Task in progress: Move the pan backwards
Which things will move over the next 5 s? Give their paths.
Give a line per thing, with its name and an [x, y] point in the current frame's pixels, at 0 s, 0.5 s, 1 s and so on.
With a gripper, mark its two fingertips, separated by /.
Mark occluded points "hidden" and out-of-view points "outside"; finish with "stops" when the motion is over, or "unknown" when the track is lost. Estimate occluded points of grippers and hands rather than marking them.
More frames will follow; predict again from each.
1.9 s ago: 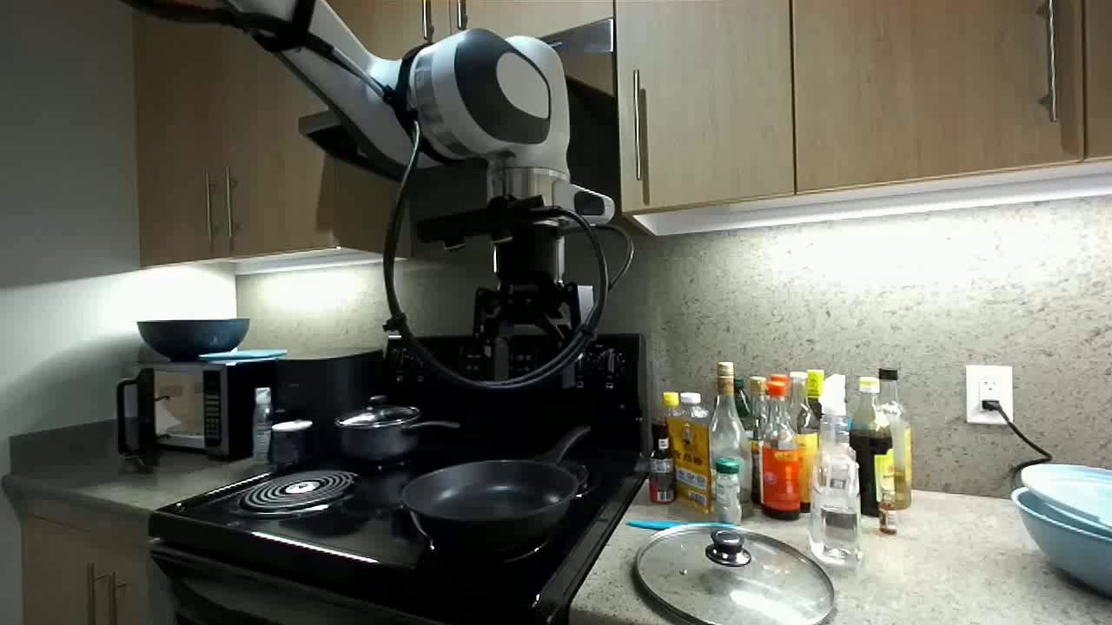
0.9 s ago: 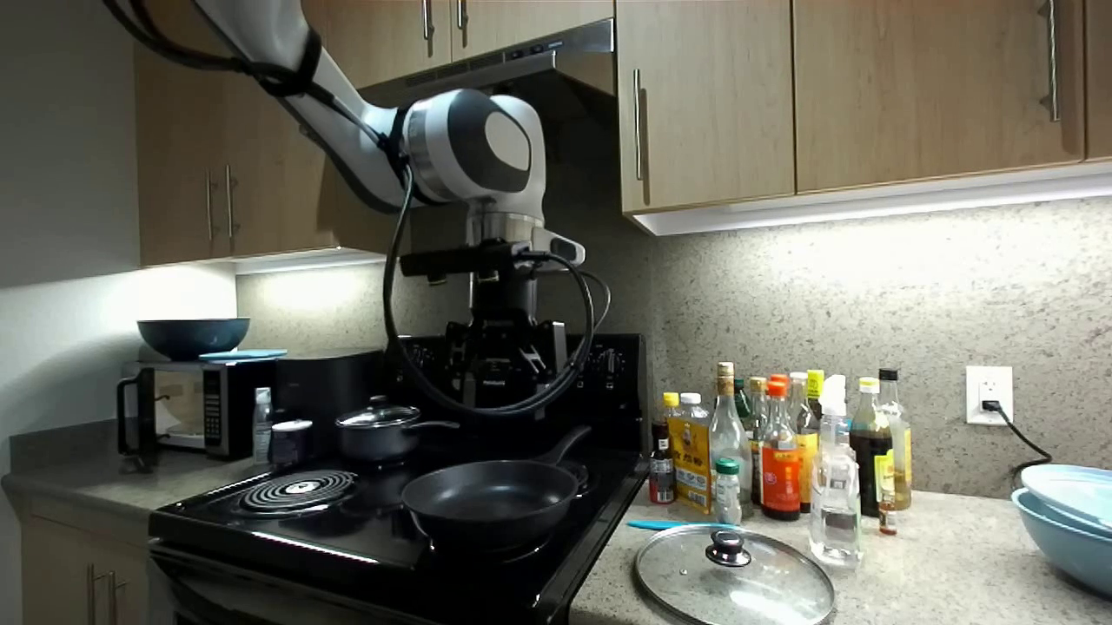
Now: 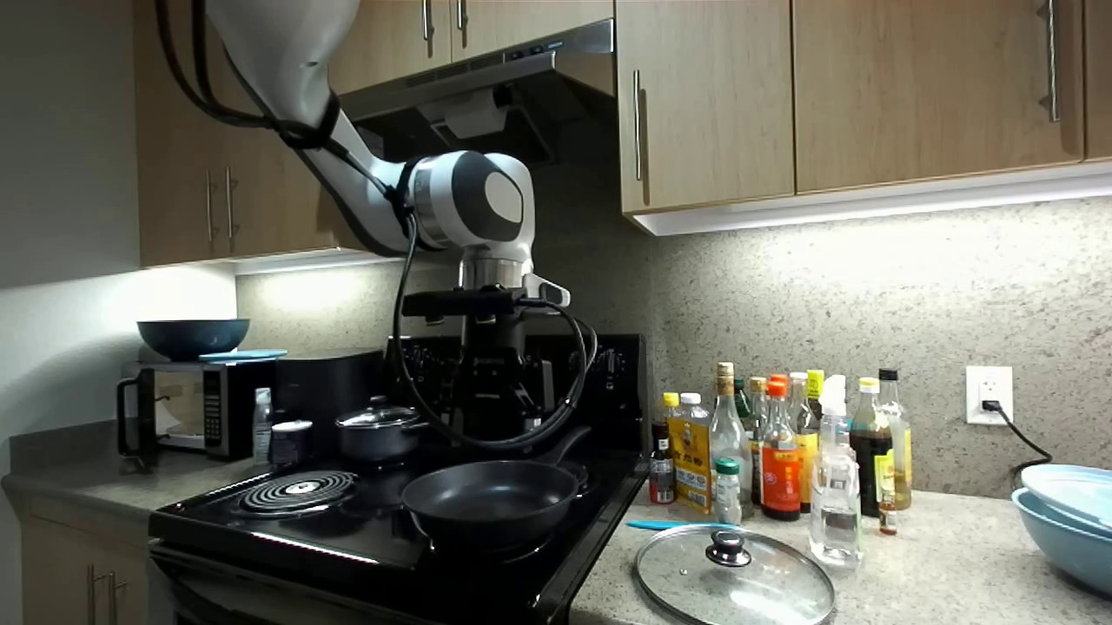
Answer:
black frying pan: [492, 498] [492, 498] [492, 498] [492, 498] [492, 498] [492, 498] [499, 496] [501, 492] [481, 494] [470, 493] [478, 486]
gripper: [523, 451]/[459, 446] [542, 496]/[484, 488] [560, 520]/[506, 510] [560, 518]/[507, 508] [563, 523]/[510, 513] [576, 539]/[533, 530] [592, 520]/[574, 518] [587, 492]/[579, 493] [562, 492]/[556, 493] [553, 498]/[546, 499] [570, 471]/[564, 472]

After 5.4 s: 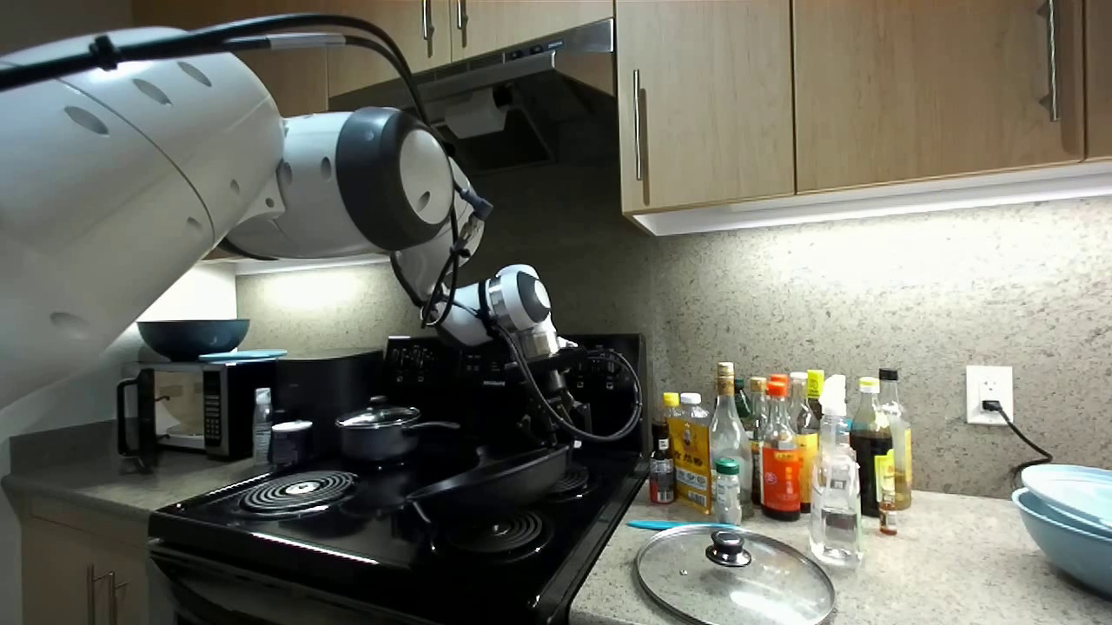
black frying pan: [485, 481] [485, 481] [488, 484] [489, 484] [490, 484] [487, 487] [483, 488] [483, 488] [483, 488] [477, 490] [461, 491]
gripper: [571, 465]/[565, 467] [570, 465]/[564, 466] [570, 470]/[564, 471] [571, 474]/[565, 475] [573, 471]/[566, 473] [590, 460]/[560, 467] [597, 451]/[553, 463] [591, 454]/[544, 466] [584, 454]/[535, 465] [572, 472]/[521, 482] [547, 503]/[493, 516]

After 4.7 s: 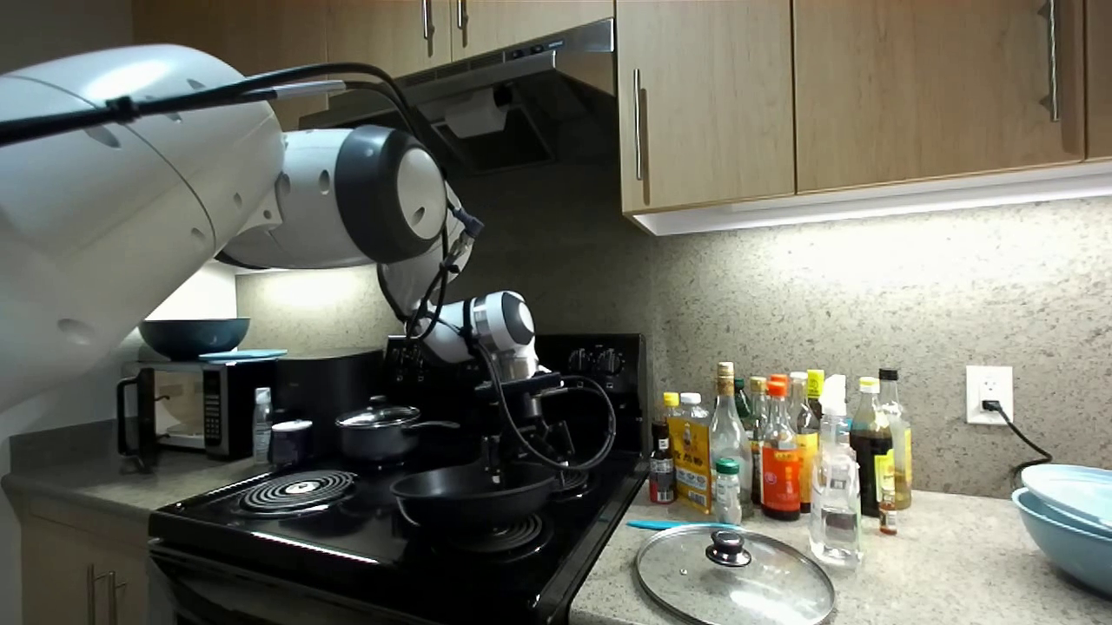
black frying pan: [474, 491] [455, 491] [453, 491] [466, 488] [477, 478] [481, 474] [497, 465] [508, 459] [509, 458] [516, 453] [516, 451]
gripper: [562, 486]/[510, 497] [544, 504]/[490, 517] [546, 504]/[503, 514] [556, 489]/[539, 494] [561, 467]/[552, 470] [559, 465]/[551, 467] [571, 447]/[565, 450] [580, 436]/[575, 438] [579, 435]/[574, 438] [583, 423]/[578, 426] [579, 416]/[574, 419]

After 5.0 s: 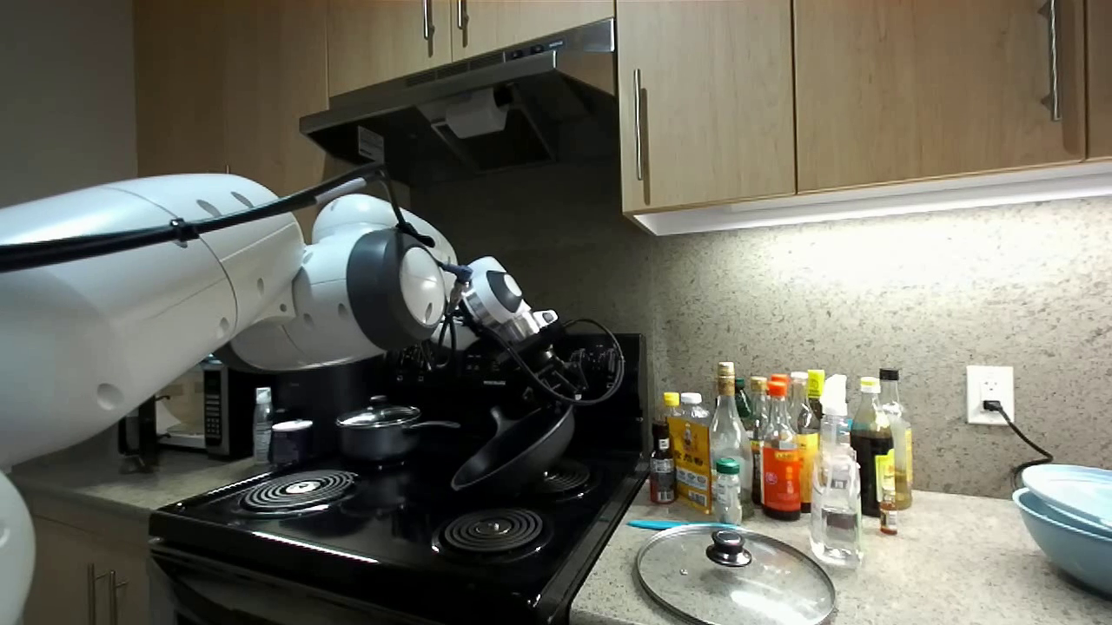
gripper: [579, 416]/[574, 419] [578, 415]/[573, 418] [580, 421]/[574, 425] [577, 441]/[570, 444] [575, 442]/[569, 445] [577, 456]/[571, 458] [579, 462]/[573, 464] [587, 481]/[570, 486] [602, 491]/[565, 504] [596, 448]/[569, 459] [589, 403]/[565, 416]

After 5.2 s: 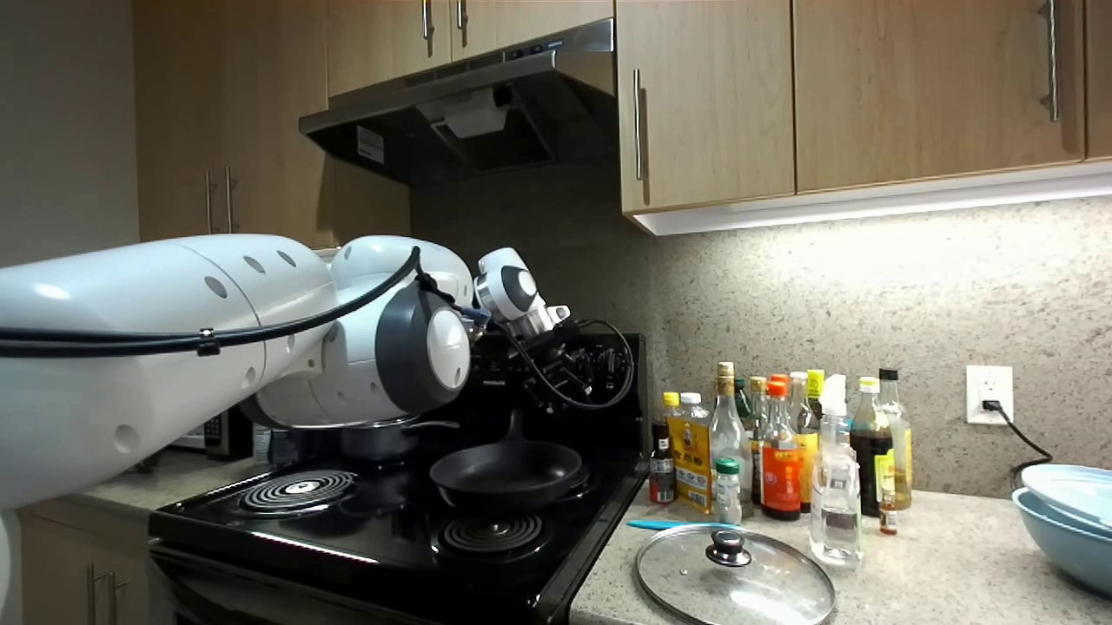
gripper: [592, 405]/[564, 419] [590, 410]/[550, 427] [588, 414]/[548, 431] [587, 438]/[544, 454] [585, 465]/[540, 481] [584, 462]/[540, 478] [563, 433]/[521, 451] [552, 450]/[504, 467] [548, 451]/[498, 468] [562, 465]/[511, 479] [575, 498]/[521, 501]

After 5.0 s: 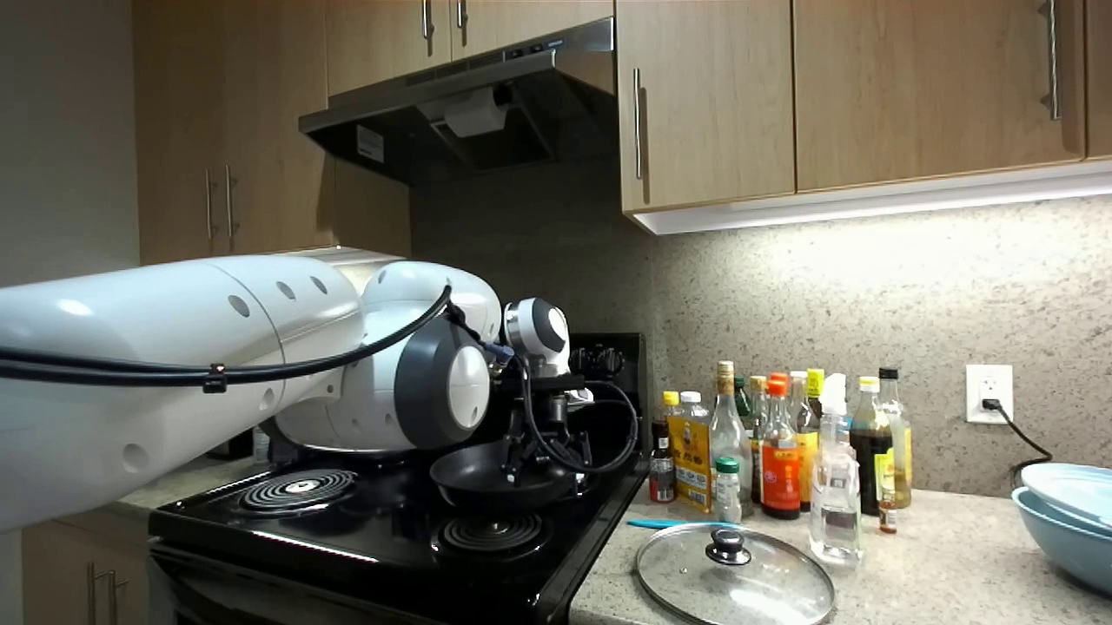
gripper: [575, 498]/[521, 501] [566, 501]/[534, 503] [565, 500]/[559, 501] [577, 489]/[577, 489] [571, 494]/[571, 494] [566, 497]/[566, 497] [573, 493]/[573, 493] [580, 481]/[580, 481] [581, 485]/[581, 485] [596, 481]/[596, 481] [599, 480]/[599, 480]

